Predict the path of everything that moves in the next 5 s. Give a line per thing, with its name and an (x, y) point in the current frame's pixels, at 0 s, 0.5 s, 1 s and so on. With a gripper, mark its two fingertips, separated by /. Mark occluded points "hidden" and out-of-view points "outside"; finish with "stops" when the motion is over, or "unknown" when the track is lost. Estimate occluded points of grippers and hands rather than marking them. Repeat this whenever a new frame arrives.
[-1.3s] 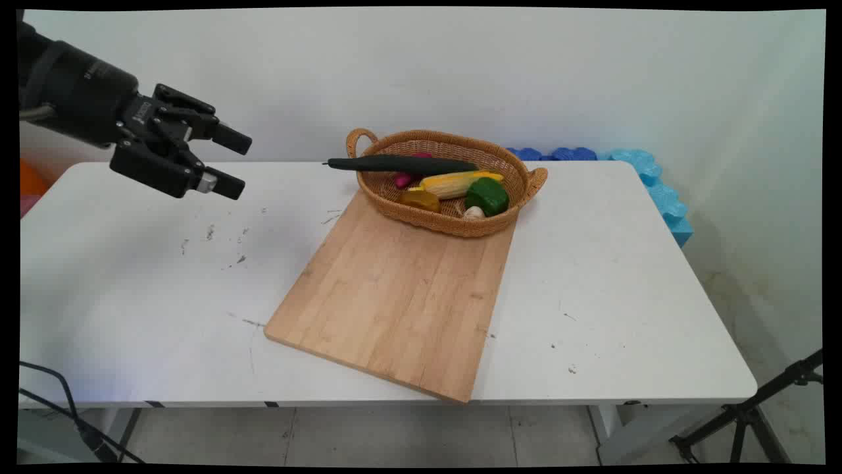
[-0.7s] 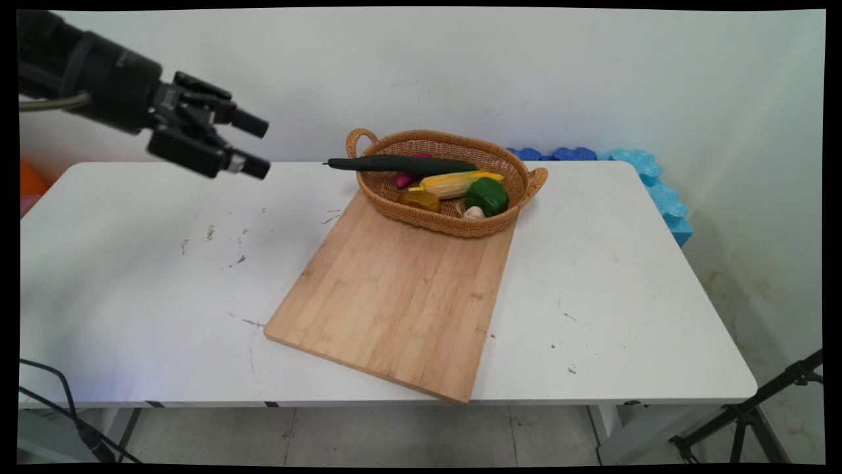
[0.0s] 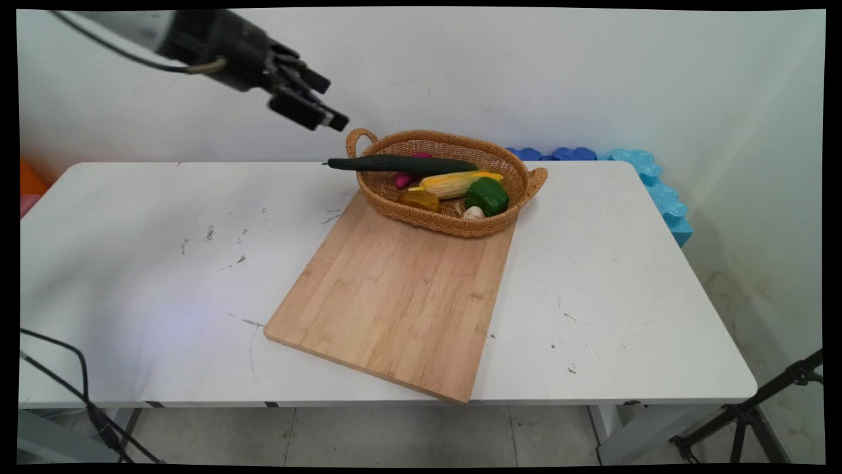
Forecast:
long dark green cucumber: (404, 165) (404, 165) (404, 165) (404, 165) (404, 165) (404, 165) (407, 166) (413, 154) (416, 148) (415, 157) (405, 213)
black two-finger gripper: (345, 125)/(328, 87) (372, 125)/(355, 87) (389, 138)/(375, 101) (393, 153)/(384, 122) (397, 166)/(392, 141) (400, 173)/(398, 154) (403, 169)/(403, 159) (408, 157)/(408, 147) (410, 151)/(410, 142) (409, 162)/(409, 151) (397, 219)/(398, 206)

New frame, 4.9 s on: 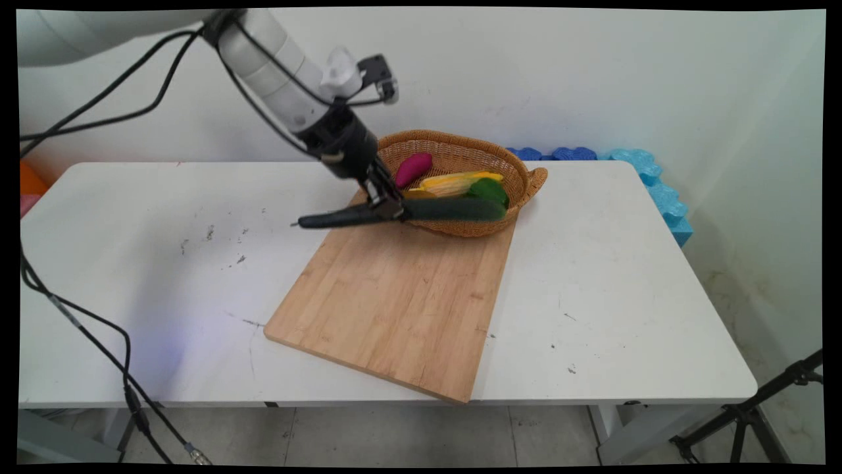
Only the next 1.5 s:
long dark green cucumber: (405, 211) (401, 226) (397, 241) (395, 252)
black two-finger gripper: (397, 217)/(399, 204) (395, 232)/(397, 219) (392, 247)/(395, 235) (391, 257)/(393, 245)

